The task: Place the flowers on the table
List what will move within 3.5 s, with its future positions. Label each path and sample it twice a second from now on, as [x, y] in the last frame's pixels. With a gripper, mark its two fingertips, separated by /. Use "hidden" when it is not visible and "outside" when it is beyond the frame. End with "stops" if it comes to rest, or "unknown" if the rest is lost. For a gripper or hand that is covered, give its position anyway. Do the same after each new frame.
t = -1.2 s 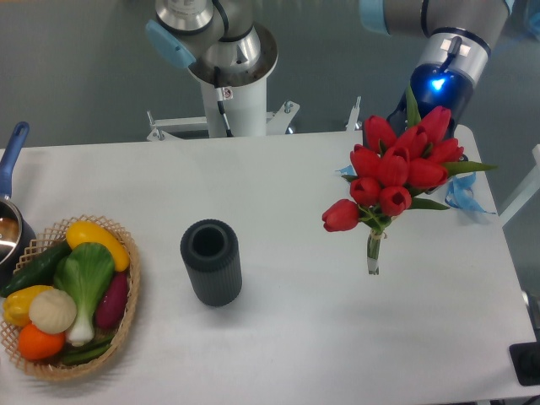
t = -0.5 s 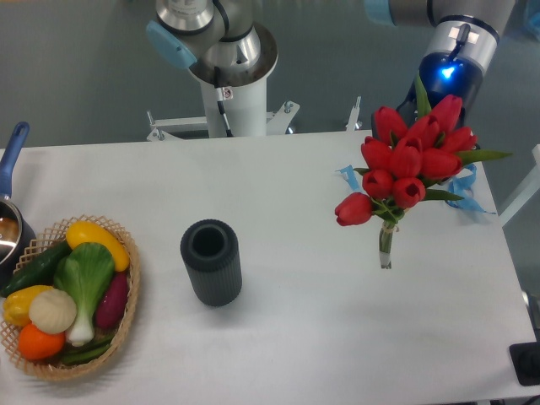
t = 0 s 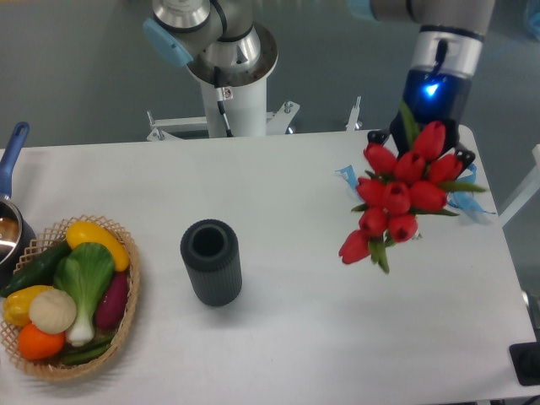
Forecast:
red tulip bouquet: [402, 193] [389, 230] [375, 267] [365, 293] [362, 302] [372, 317] [388, 337] [388, 337]
gripper: [412, 214]/[393, 209] [391, 238]/[376, 233] [389, 267]/[376, 261] [378, 294]/[367, 286] [377, 299]/[360, 287] [393, 314]/[354, 288] [396, 311]/[356, 286] [426, 292]/[379, 269]

